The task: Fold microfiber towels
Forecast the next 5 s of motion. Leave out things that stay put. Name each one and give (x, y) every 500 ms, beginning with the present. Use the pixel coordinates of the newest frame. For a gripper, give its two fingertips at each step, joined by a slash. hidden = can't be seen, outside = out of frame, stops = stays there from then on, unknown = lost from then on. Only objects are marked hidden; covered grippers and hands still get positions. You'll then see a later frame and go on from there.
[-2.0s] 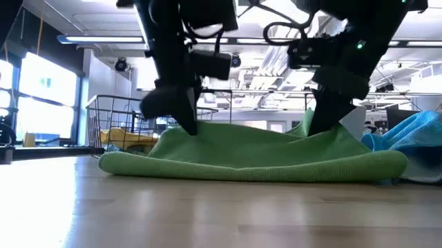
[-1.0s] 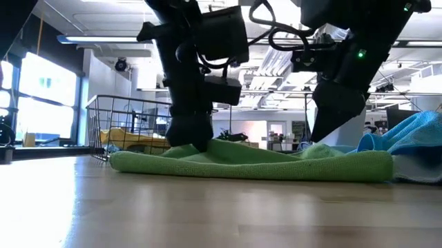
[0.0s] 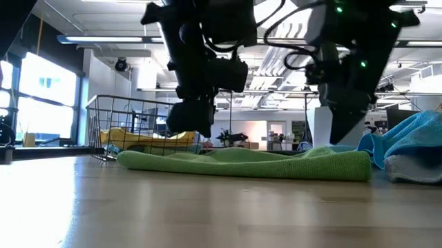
green microfiber towel: (247, 164) (247, 164) (247, 164) (247, 164) (246, 165) (244, 165) (241, 165) (236, 166) (231, 166) (227, 167) (227, 167)
robot's left gripper: (209, 120)/(207, 131) (187, 152)/(182, 158) (179, 159)/(178, 165) (175, 160)/(176, 164) (173, 163)/(174, 164) (174, 161)/(174, 162) (177, 157)/(176, 160) (235, 134)/(232, 140) (283, 116)/(288, 116) (253, 130)/(253, 136) (285, 142)/(294, 155)
robot's right gripper: (331, 144)/(335, 141) (320, 147)/(328, 154) (311, 141)/(320, 150) (309, 151)/(318, 160) (311, 154)/(311, 154) (317, 158)/(318, 159) (326, 128)/(327, 130) (327, 127)/(317, 125) (327, 173)/(316, 168) (304, 154)/(293, 154) (348, 165)/(333, 160)

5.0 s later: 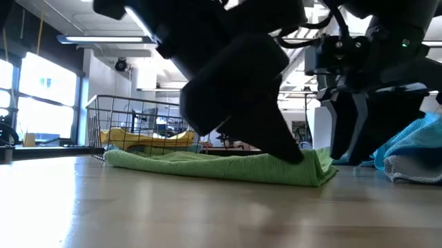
green microfiber towel: (227, 167) (228, 164) (233, 159) (232, 145) (226, 144) (221, 142) (217, 138) (211, 135) (202, 133) (198, 123) (197, 107)
robot's left gripper: (285, 142)/(294, 155) (287, 168)/(295, 182) (266, 164)/(267, 165) (264, 94)/(265, 94) (234, 106)/(234, 107) (235, 104)/(235, 104) (227, 91)/(227, 91) (208, 87)/(208, 87) (198, 85)/(198, 85) (178, 72)/(178, 72) (189, 32)/(189, 32)
robot's right gripper: (348, 165)/(333, 160) (350, 166)/(336, 161) (346, 153)/(325, 147) (292, 111)/(278, 104) (298, 138)/(287, 126) (291, 136)/(286, 125) (294, 144)/(287, 136) (300, 174)/(294, 166) (307, 179)/(299, 172) (306, 178)/(305, 178) (307, 94)/(307, 94)

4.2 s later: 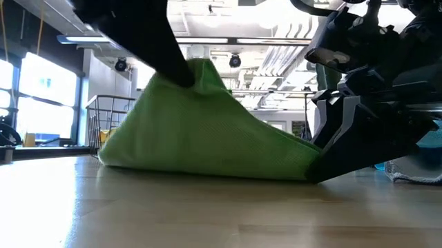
green microfiber towel: (199, 132) (198, 116) (197, 101) (211, 102) (237, 116) (253, 129) (233, 140) (220, 148) (213, 154) (210, 159) (209, 161)
robot's left gripper: (191, 77)/(191, 77) (169, 67)/(169, 67) (194, 9)/(194, 9) (197, 23)/(197, 23) (203, 35)/(203, 35) (218, 83)/(218, 83) (187, 100)/(187, 100) (180, 126)/(180, 126) (181, 131)/(181, 131) (173, 143)/(177, 151) (179, 125)/(180, 136)
robot's right gripper: (306, 179)/(299, 173) (321, 176)/(320, 176) (298, 72)/(298, 72) (269, 70)/(269, 70) (285, 67)/(285, 67) (342, 91)/(342, 91) (296, 118)/(296, 118) (270, 144)/(270, 144) (261, 151)/(261, 151) (264, 148)/(261, 142) (241, 142)/(242, 141)

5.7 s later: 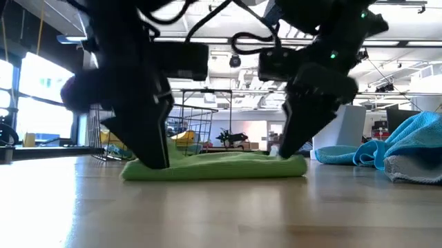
green microfiber towel: (213, 165) (214, 166) (217, 166) (233, 167) (249, 165) (261, 159) (268, 152) (263, 145) (261, 139) (262, 138) (248, 135)
robot's left gripper: (160, 168)/(157, 173) (175, 117)/(173, 118) (164, 152)/(161, 154) (167, 170)/(166, 170) (187, 167)/(186, 168) (206, 130)/(206, 129) (209, 86)/(206, 80) (243, 72)/(246, 57) (235, 120)/(240, 109) (241, 125)/(246, 113) (247, 122)/(248, 120)
robot's right gripper: (279, 158)/(278, 156) (316, 132)/(316, 132) (300, 140)/(307, 153) (279, 156)/(296, 175) (267, 157)/(282, 178) (279, 170)/(279, 171) (286, 136)/(286, 136) (286, 128)/(286, 128) (273, 111)/(273, 111) (271, 107)/(271, 107) (274, 110)/(274, 110)

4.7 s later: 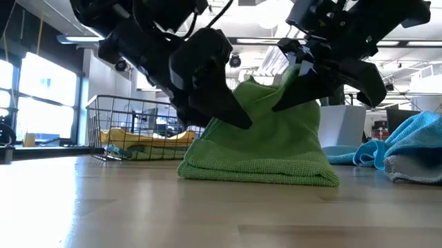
green microfiber towel: (262, 138) (238, 134) (214, 130) (187, 111) (174, 99) (164, 108) (154, 123) (155, 124) (157, 123) (155, 127) (153, 131)
robot's left gripper: (240, 132)/(248, 124) (248, 120)/(248, 119) (217, 114)/(217, 114) (182, 93)/(182, 93) (168, 91)/(168, 91) (151, 114)/(151, 114) (149, 119)/(149, 119) (157, 105)/(155, 108) (147, 105)/(147, 108) (150, 104)/(151, 107) (189, 73)/(189, 70)
robot's right gripper: (271, 108)/(271, 108) (277, 114)/(276, 112) (311, 84)/(306, 89) (319, 76)/(316, 83) (319, 77)/(316, 84) (319, 77)/(316, 84) (319, 77)/(316, 84) (322, 79)/(318, 86) (359, 96)/(354, 101) (372, 106)/(370, 107) (401, 113)/(406, 115)

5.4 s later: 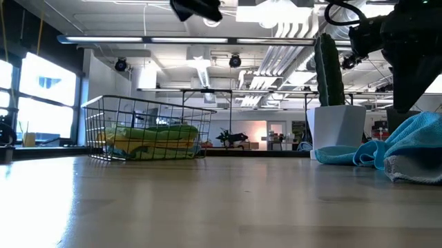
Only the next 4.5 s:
blue microfiber towel: (396, 143) (396, 143) (396, 143) (396, 143) (396, 143) (396, 143) (396, 145) (396, 145) (396, 144) (360, 121)
robot's left gripper: (218, 16)/(216, 6) outside outside outside outside outside outside outside outside outside
robot's right gripper: (397, 111)/(401, 115) (397, 111)/(400, 114) (352, 99)/(357, 103) (315, 62)/(320, 77) (350, 59)/(349, 80) (409, 125)/(408, 131) (409, 145)/(405, 141) (407, 142)/(398, 134) (441, 144)/(439, 143) (374, 95)/(374, 95)

